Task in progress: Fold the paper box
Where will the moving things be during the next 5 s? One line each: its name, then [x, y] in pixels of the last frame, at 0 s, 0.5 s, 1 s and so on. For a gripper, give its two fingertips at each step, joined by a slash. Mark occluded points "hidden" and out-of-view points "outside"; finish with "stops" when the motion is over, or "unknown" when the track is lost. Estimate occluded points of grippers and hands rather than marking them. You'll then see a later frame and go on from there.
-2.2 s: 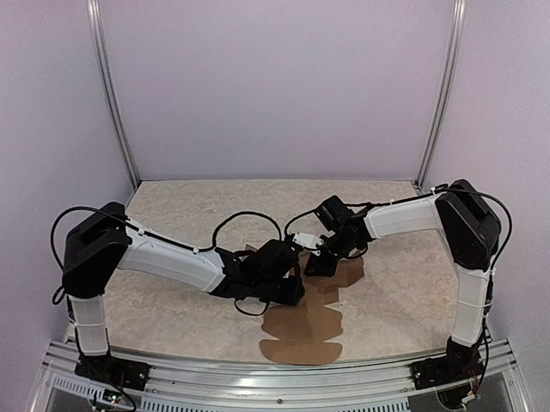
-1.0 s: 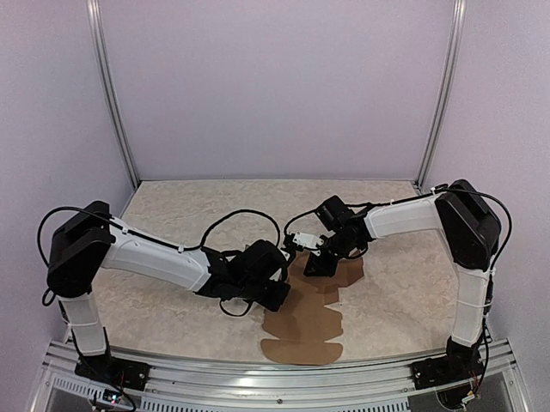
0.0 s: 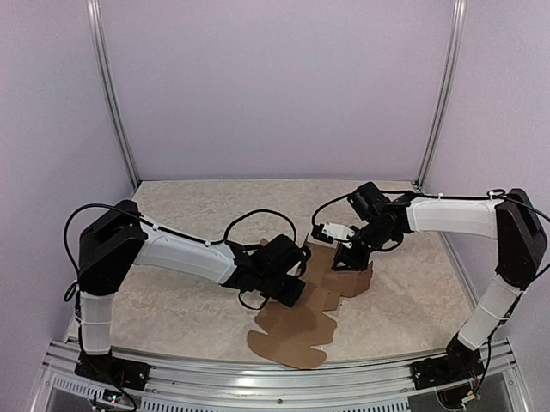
brown cardboard box: [304, 300] [298, 300] [301, 299] [298, 299] [288, 299] [288, 299] [289, 299] [293, 299] [298, 308] [302, 302] [301, 301]
robot's left gripper: [296, 294]/[296, 294] [292, 293]/[292, 293] [294, 295]/[294, 295] [293, 294]/[293, 294] [270, 283]/[282, 287] [215, 246]/[232, 244] [241, 254]/[252, 252] [266, 250]/[268, 250] [268, 265]/[269, 266] [279, 252]/[279, 253] [277, 254]/[278, 254]
robot's right gripper: [334, 270]/[336, 262] [345, 306]/[345, 302] [325, 295]/[325, 291] [319, 301]/[319, 298] [310, 300]/[310, 296] [310, 299]/[310, 295] [310, 299]/[310, 295] [311, 300]/[312, 295] [335, 233]/[339, 220] [331, 255]/[335, 245] [333, 254]/[334, 253]

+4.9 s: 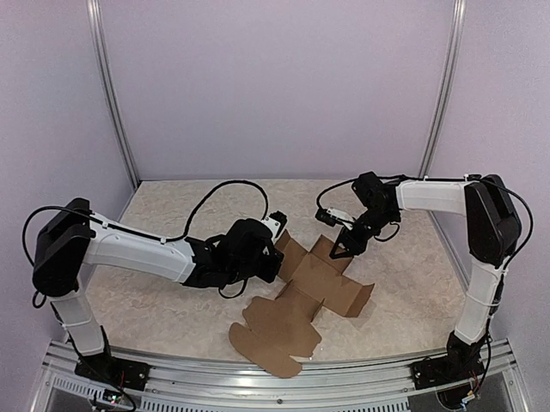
brown cardboard box: [301, 302] [303, 297] [311, 283] [309, 287] [310, 289] [311, 292] [314, 296] stops
robot's left gripper: [276, 253]/[277, 253] [281, 250]/[282, 250] [269, 252]/[285, 260] [203, 229]/[220, 229] [244, 254]/[255, 256] [275, 258]/[284, 264] [283, 266]/[294, 277] [293, 264]/[306, 277] stops
robot's right gripper: [332, 256]/[333, 254] [328, 246]/[329, 245] [329, 233]/[329, 232] [316, 221]/[316, 220] [315, 238]/[315, 238] [311, 237]/[311, 236] [317, 247]/[317, 246] [322, 248]/[322, 247] [318, 257]/[319, 249] [314, 266]/[316, 255] [318, 260]/[319, 248]

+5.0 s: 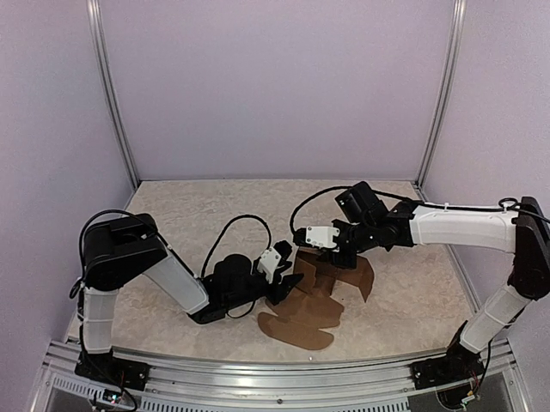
brown cardboard box: [314, 297] [315, 297] [314, 290] [313, 288] [313, 285] [312, 284] stops
robot's left gripper: [291, 264]/[302, 276] [292, 266]/[302, 277] [294, 257]/[306, 268] [297, 253]/[307, 266] [304, 250]/[309, 257] [305, 251]/[308, 254] [307, 249]/[311, 254] stops
robot's right gripper: [318, 260]/[319, 249] [318, 269]/[317, 256] [320, 262]/[321, 249] [320, 260]/[320, 249] [322, 259]/[323, 248] [340, 235]/[343, 225] [335, 254]/[338, 249] [330, 244]/[333, 243] [326, 232]/[331, 232] [318, 245]/[323, 244] [317, 245]/[320, 245]

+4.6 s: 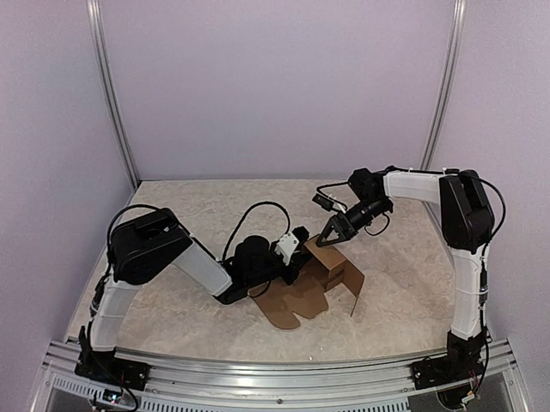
robot's left gripper: [307, 250]/[312, 256] [310, 250]/[313, 253] [312, 247]/[313, 248] [308, 249]/[311, 251] [305, 246]/[308, 248] [305, 248]/[306, 249] [298, 249]/[305, 253] [298, 245]/[305, 249] [301, 241]/[309, 246] [302, 247]/[306, 250] [306, 245]/[307, 246]
robot's right gripper: [318, 245]/[322, 245] [318, 244]/[321, 245] [319, 241]/[322, 243] [319, 244]/[322, 247] [318, 244]/[321, 248] [318, 247]/[320, 251] stops

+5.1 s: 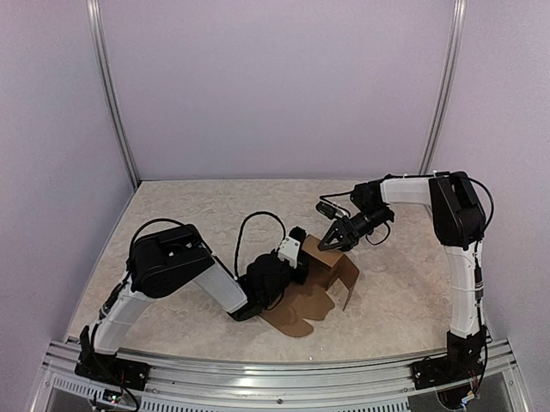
brown cardboard box: [311, 285] [302, 296] [298, 313] [293, 323] [293, 323] [295, 322] [297, 322] [296, 324] [291, 319] [286, 309] [285, 307]
robot's left gripper: [305, 245]/[308, 246] [288, 247]/[306, 260] [280, 263]/[305, 292] [259, 291]/[278, 326] [257, 233]/[283, 251] [267, 259]/[291, 276] [269, 252]/[296, 276] [294, 250]/[306, 288] [290, 263]/[301, 294] [257, 257]/[281, 281] [255, 261]/[282, 290]
robot's right gripper: [320, 249]/[321, 254] [334, 234]/[336, 238] [360, 255]/[363, 249] [370, 278]/[375, 264] [358, 298]/[360, 278] [356, 299]/[358, 280] [356, 300]/[357, 281] [360, 315]/[355, 291] [334, 315]/[331, 292] [312, 288]/[314, 268] [316, 281]/[318, 262]

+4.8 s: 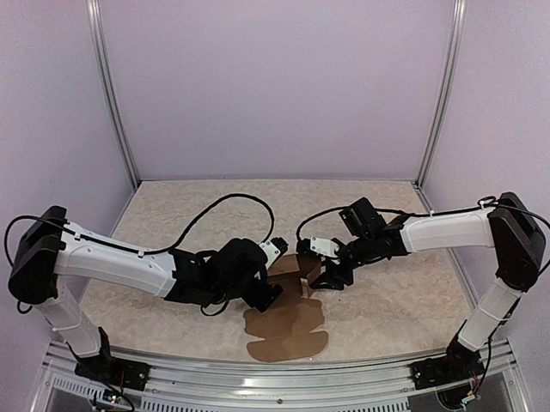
brown cardboard box: [286, 308] [282, 305] [283, 299] [281, 296] [280, 294] [278, 293] [278, 293] [280, 296] [279, 296] [280, 290] [280, 287]
robot's left gripper: [253, 261]/[280, 288] [246, 246]/[270, 273] [255, 264]/[273, 288] [246, 261]/[264, 286] [221, 253]/[243, 279] [228, 270]/[250, 297] [231, 265]/[251, 289] [240, 276]/[254, 298] [241, 275]/[254, 294] [241, 272]/[255, 290] [242, 269]/[256, 286]
robot's right gripper: [312, 285]/[313, 265] [316, 280]/[317, 260] [306, 269]/[307, 251] [303, 263]/[303, 244] [306, 257]/[305, 238] [317, 261]/[313, 243] [314, 258]/[310, 242] [307, 267]/[301, 249] [301, 270]/[296, 253] [295, 260]/[291, 243] [298, 260]/[293, 245]

